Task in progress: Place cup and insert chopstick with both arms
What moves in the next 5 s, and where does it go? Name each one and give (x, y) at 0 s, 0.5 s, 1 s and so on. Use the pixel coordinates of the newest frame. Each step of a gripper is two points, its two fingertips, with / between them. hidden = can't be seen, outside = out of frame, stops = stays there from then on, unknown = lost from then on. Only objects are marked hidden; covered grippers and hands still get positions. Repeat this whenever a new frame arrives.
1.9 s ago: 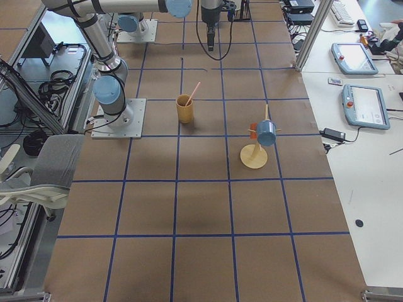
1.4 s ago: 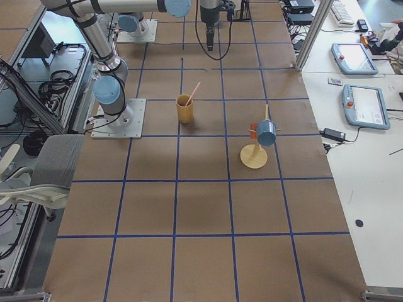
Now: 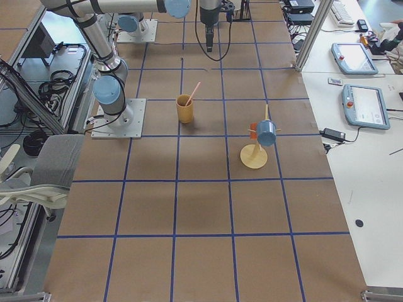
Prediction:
light blue cup: hidden hidden hidden hidden hidden hidden (227, 6) (231, 25) (235, 44) (238, 59) (238, 62)
robot's left gripper: outside outside (224, 1)/(225, 8) (223, 7)/(223, 15) (215, 13)/(216, 21) (218, 18)/(218, 19) (228, 15)/(228, 16) (238, 31)/(238, 32) (244, 51)/(245, 51) (243, 59)/(244, 59) (242, 57)/(246, 59)
robot's right gripper: (210, 39)/(210, 52) (210, 39)/(210, 52) (210, 43)/(210, 55) (207, 58)/(209, 68) (207, 64)/(211, 75) (206, 66)/(213, 77) (207, 68)/(215, 79) (204, 77)/(213, 89) (195, 81)/(202, 92) (194, 86)/(198, 92) (195, 88)/(197, 90)

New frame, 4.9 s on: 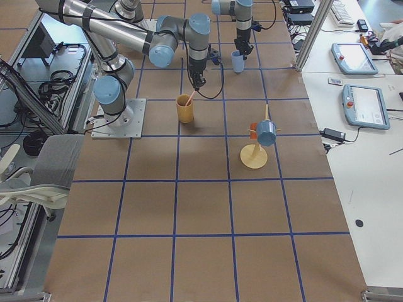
pink chopstick: (190, 99) (189, 98) (189, 96) (193, 92) (207, 79) (221, 65) (235, 48) (243, 40) (243, 42) (242, 44) (245, 49)
robot's left gripper: (242, 57)/(245, 59) (243, 51)/(252, 57) (251, 34)/(259, 40) (250, 10)/(253, 17) outside/(232, 5) outside/(219, 0) outside stops
robot's right gripper: (195, 88)/(197, 91) (196, 87)/(198, 89) (198, 85)/(199, 86) (199, 78)/(199, 79) (207, 63)/(208, 64) (232, 47)/(233, 48) (245, 28)/(246, 29) (248, 17)/(249, 17) (247, 22)/(248, 23) (247, 25)/(247, 25) (247, 22)/(251, 26)

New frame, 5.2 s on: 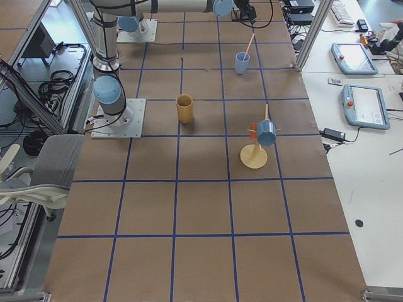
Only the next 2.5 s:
robot's right gripper: (246, 18)/(253, 24) (235, 20)/(242, 31) (221, 35)/(223, 48) (212, 41)/(214, 53) stops

